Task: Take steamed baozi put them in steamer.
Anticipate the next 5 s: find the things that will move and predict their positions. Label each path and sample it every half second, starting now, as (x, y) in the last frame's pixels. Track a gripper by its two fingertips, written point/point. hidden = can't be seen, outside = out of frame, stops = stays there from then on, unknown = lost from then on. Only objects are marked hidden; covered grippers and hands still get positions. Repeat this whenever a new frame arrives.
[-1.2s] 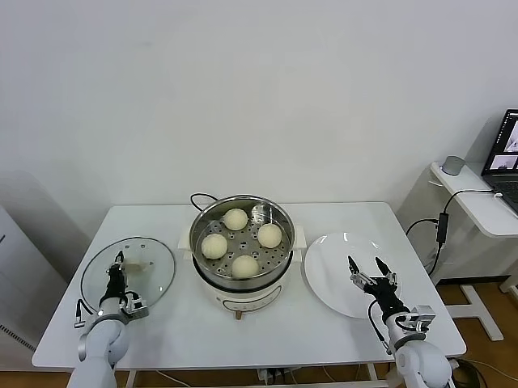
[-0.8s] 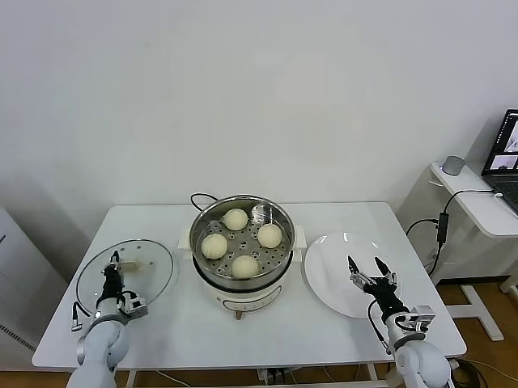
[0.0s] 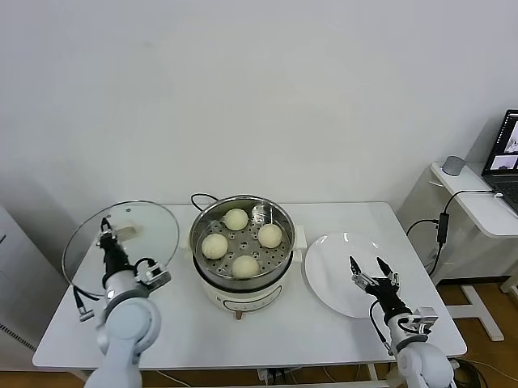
glass lid with white handle: (121, 247) (176, 224) (236, 221) (241, 227) (243, 232) (243, 234) stops
left gripper: (104, 217)/(107, 226) (160, 192)/(162, 200) (223, 188)/(224, 196) (231, 193)/(232, 201) (234, 198)/(235, 206) (234, 201)/(235, 209) (234, 204)/(235, 212) (236, 203)/(236, 216) (237, 202)/(238, 221) (235, 203)/(236, 229) (207, 201)/(208, 232)
right gripper: (350, 256)/(377, 257) (353, 259)/(380, 259) (356, 262)/(384, 264) (354, 262)/(381, 264) (353, 263)/(381, 265) (352, 264)/(380, 266) (351, 266)/(378, 267) (350, 266)/(378, 268) (350, 267)/(378, 268) (350, 268)/(378, 268) (346, 268)/(374, 269)

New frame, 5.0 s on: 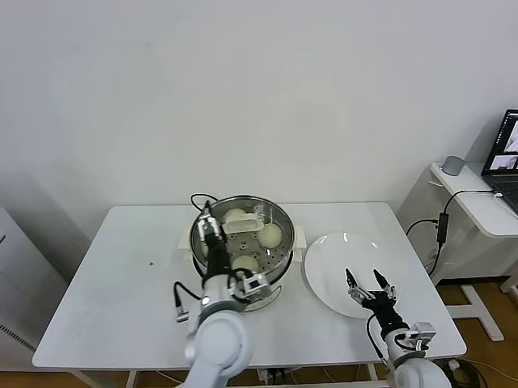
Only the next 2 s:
left gripper: (207, 201)/(208, 232) (165, 236)/(186, 255) (132, 268)/(170, 277) (134, 283)/(173, 289) (134, 286)/(173, 291)
right gripper: (346, 268)/(374, 269) (340, 269)/(369, 269) (336, 271)/(366, 269) (337, 274)/(368, 272) (337, 277)/(367, 275)

